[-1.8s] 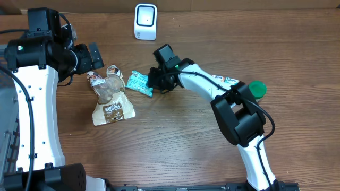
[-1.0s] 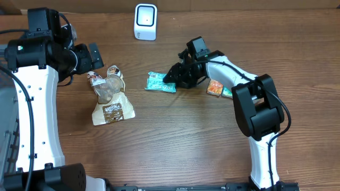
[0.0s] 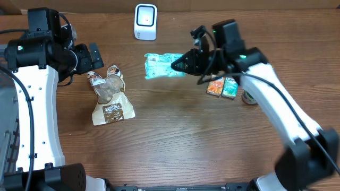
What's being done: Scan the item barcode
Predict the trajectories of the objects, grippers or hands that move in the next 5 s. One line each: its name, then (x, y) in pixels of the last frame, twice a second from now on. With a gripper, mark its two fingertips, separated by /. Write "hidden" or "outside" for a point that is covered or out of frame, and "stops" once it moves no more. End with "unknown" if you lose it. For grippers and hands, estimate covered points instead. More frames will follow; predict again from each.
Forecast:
teal wipes packet: (165, 66) (161, 47) (158, 30) hidden (150, 7) (150, 5) (175, 18) (194, 34) (205, 55) (212, 68) (213, 68)
robot's right gripper: (174, 67)/(174, 67) (182, 75)/(182, 75) (166, 21)/(166, 21) outside (155, 6)/(155, 6) (154, 3)/(154, 3) (164, 3)/(164, 3) (218, 46)/(218, 46) (223, 65)/(223, 65) (216, 69)/(236, 74) (158, 69)/(178, 66)

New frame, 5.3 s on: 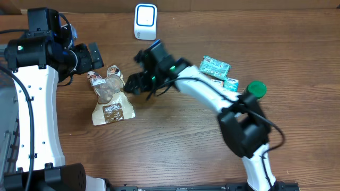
beige and brown snack pouch: (111, 97) (112, 96) (115, 94) (127, 93) (138, 95) (142, 95) (142, 96) (143, 96) (145, 95) (149, 93) (149, 92)
robot's right gripper: (125, 91)/(140, 86) (116, 102)/(129, 98) (123, 102)/(124, 102) (152, 102)/(152, 102) (152, 77)/(154, 77) (139, 79)/(139, 79) (138, 81)/(143, 80) (143, 95)/(146, 95) (138, 105)/(149, 104) (136, 80)/(138, 79) (138, 84)/(139, 83)

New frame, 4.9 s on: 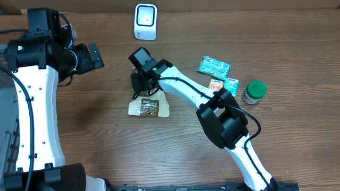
beige and brown snack pouch: (149, 92) (152, 92) (152, 92) (152, 92) (152, 92) (147, 91) (140, 90) (139, 89) (147, 90) (147, 92) (141, 93)
robot's right gripper: (138, 84)/(140, 84) (140, 74)/(152, 72) (150, 74)/(161, 74) (128, 118)/(140, 114) (156, 117)/(169, 114) (163, 87)/(177, 88) (148, 95)/(160, 96) (146, 97)/(149, 98) (161, 103)/(161, 103) (161, 89)/(178, 87) (156, 88)/(169, 92)

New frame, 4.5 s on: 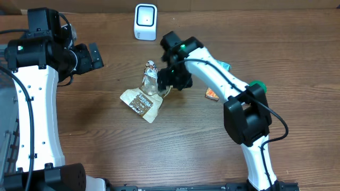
beige and brown snack pouch: (147, 92) (141, 93) (135, 93) (136, 96) (136, 96) (139, 95) (143, 94) (148, 86) (148, 85) (149, 91) (154, 94)
robot's right gripper: (161, 89)/(178, 87) (156, 88)/(169, 92) (149, 87)/(151, 87) (147, 85)/(158, 84) (141, 100)/(155, 101) (143, 98)/(151, 98) (146, 100)/(146, 100) (161, 90)/(161, 90) (158, 75)/(158, 75) (157, 91)/(157, 90) (152, 89)/(163, 68)

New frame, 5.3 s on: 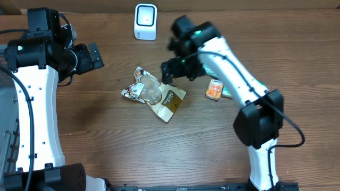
beige and brown snack pouch: (154, 94) (154, 94) (153, 94) (148, 92) (145, 90) (144, 90) (143, 89) (142, 89) (142, 88) (142, 87) (144, 90)
robot's right gripper: (167, 82)/(189, 78) (173, 92)/(194, 97) (172, 97)/(190, 106) (158, 97)/(175, 108) (154, 92)/(162, 96) (164, 94)/(165, 94) (160, 90)/(173, 88) (157, 90)/(174, 89) (153, 85)/(171, 82) (149, 85)/(165, 81) (157, 87)/(157, 87)

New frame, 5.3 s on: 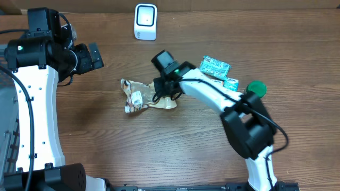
beige and brown snack pouch: (148, 94) (150, 80) (153, 51) (166, 11) hidden hidden hidden (144, 4) (142, 7) (139, 18) (136, 29)
robot's right gripper: (163, 90)/(163, 90) (167, 67)/(167, 67) (174, 51)/(174, 51) outside outside outside outside outside outside outside outside

